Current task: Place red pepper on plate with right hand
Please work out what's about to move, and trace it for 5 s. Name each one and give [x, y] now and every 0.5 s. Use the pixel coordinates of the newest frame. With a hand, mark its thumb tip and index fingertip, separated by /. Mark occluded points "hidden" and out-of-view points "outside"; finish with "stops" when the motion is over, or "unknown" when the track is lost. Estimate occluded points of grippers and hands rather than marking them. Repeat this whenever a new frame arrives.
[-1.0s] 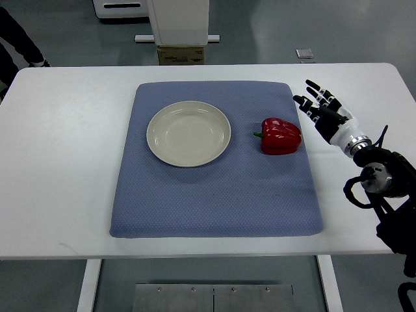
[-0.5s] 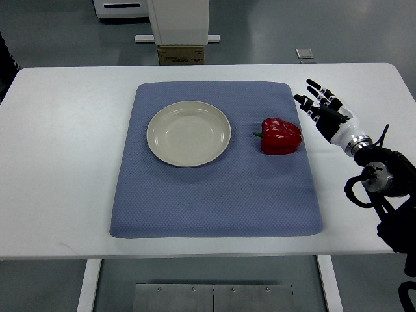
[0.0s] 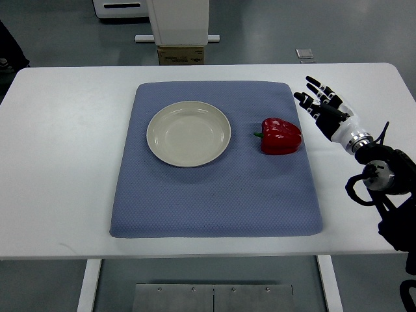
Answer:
right robot hand: [294, 94]/[307, 78] [300, 92]/[313, 75] [306, 90]/[319, 73] [308, 90]/[322, 73] [305, 94]/[318, 76] [298, 100]/[309, 76] [277, 117]/[280, 82] [263, 135]/[259, 96] [265, 146]/[257, 109] [271, 149]/[263, 115] [275, 150]/[267, 117]

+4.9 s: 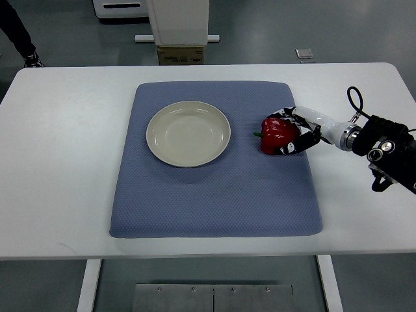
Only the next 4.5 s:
red bell pepper: [280, 136] [277, 130] [261, 105] [214, 107] [174, 127] [180, 131] [186, 135] [192, 143] [194, 146] [194, 146]
right robot hand: [276, 151]/[267, 118] [272, 143]/[265, 112] [254, 120]/[249, 86] [208, 122]/[202, 87] [170, 142]/[160, 107] [175, 145]/[168, 111] [181, 148]/[176, 115] [183, 152]/[176, 114] [217, 124]/[219, 88] [263, 90]/[276, 62]

